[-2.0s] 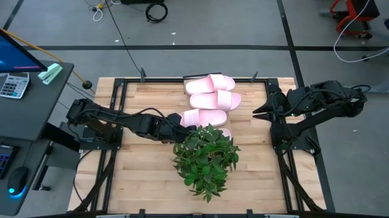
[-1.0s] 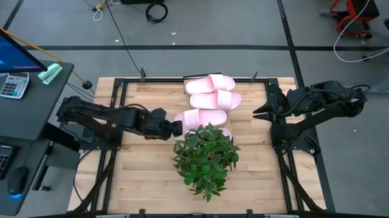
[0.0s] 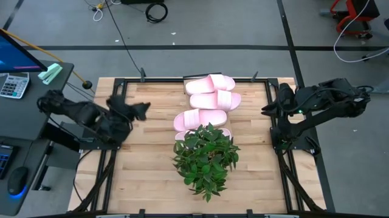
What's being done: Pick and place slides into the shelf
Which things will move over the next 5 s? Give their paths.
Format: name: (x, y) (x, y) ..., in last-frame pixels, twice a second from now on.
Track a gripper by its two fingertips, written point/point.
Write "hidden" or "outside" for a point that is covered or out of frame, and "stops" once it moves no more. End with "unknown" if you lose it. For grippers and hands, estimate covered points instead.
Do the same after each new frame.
robot's left gripper: (143, 102)/(150, 102) (164, 112)/(164, 112) (169, 117)/(169, 117) (151, 100)/(151, 100) (134, 97)/(134, 97) (142, 105)/(142, 105) (139, 105)/(139, 105) (144, 112)/(144, 112) (147, 117)/(147, 117) stops
robot's right gripper: (261, 113)/(262, 110) (259, 114)/(259, 111) (259, 113)/(259, 110) (258, 110)/(259, 108) (258, 108)/(259, 105) (258, 109)/(259, 107) (258, 109)/(259, 107) (258, 109)/(259, 107) (259, 109)/(260, 107) (267, 110)/(267, 108) (248, 121)/(248, 120)

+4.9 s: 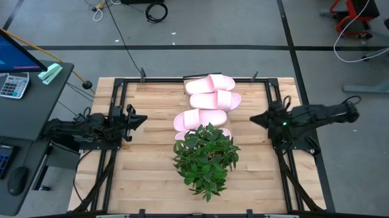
robot's right gripper: (251, 119)/(251, 118) (242, 131)/(242, 130) (242, 136)/(242, 136) (246, 134)/(246, 133) (251, 130)/(250, 129) (247, 128)/(247, 127) (244, 128)/(244, 128) stops

